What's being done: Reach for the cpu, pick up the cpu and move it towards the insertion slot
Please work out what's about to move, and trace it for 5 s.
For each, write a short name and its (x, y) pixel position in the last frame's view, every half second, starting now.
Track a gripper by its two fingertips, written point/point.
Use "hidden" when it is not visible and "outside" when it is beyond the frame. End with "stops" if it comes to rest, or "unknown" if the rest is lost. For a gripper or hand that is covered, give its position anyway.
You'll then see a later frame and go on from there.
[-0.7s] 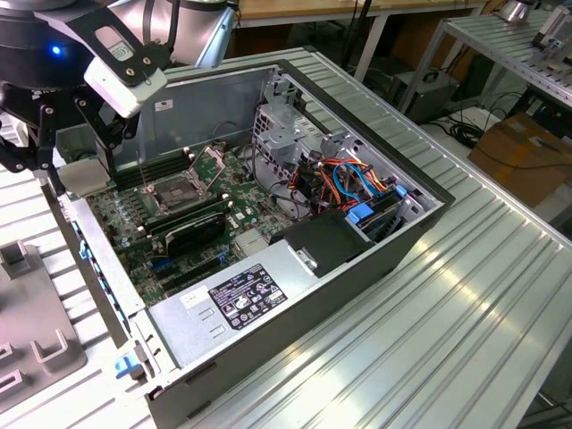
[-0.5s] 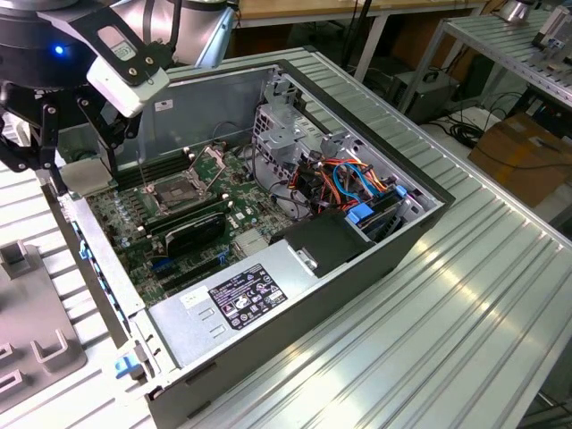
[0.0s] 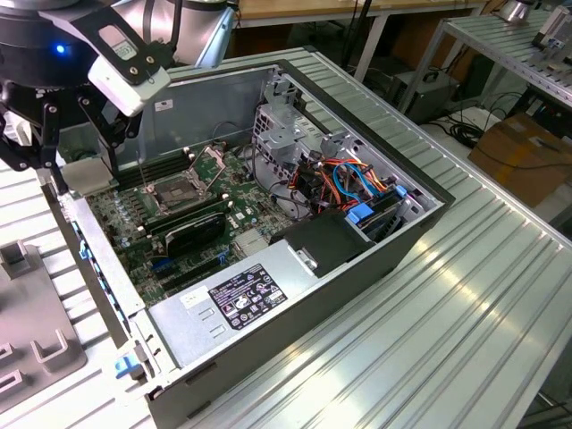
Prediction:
square silver CPU: (88, 175) (87, 173) (89, 171) (94, 169) (99, 168) (104, 166) (109, 166) (115, 165) (121, 164) (126, 163) (130, 161)
black robot gripper: (63, 192)/(115, 174) (63, 190)/(115, 173) (65, 189)/(117, 171) (71, 187)/(121, 169) (76, 185)/(125, 167) (82, 183)/(130, 165) (88, 182)/(135, 164) (95, 181)/(141, 164) (101, 180)/(147, 164) (106, 178)/(152, 162) (111, 176)/(156, 160)

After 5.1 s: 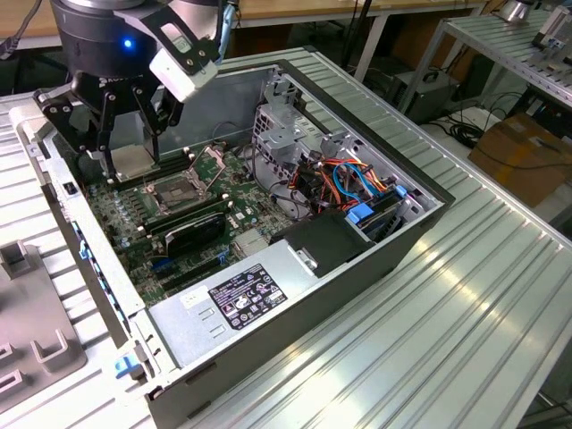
square silver CPU: (131, 161) (141, 155) (148, 150) (150, 145) (152, 140) (155, 134) (157, 130) (160, 128) (162, 125) stops
black robot gripper: (112, 175)/(156, 160) (122, 169)/(165, 154) (129, 163)/(171, 149) (132, 157)/(172, 144) (134, 151)/(174, 138) (137, 145)/(176, 133) (140, 141)/(178, 129) (142, 138)/(179, 127) (144, 136)/(181, 124) (147, 136)/(183, 125) (149, 136)/(185, 125)

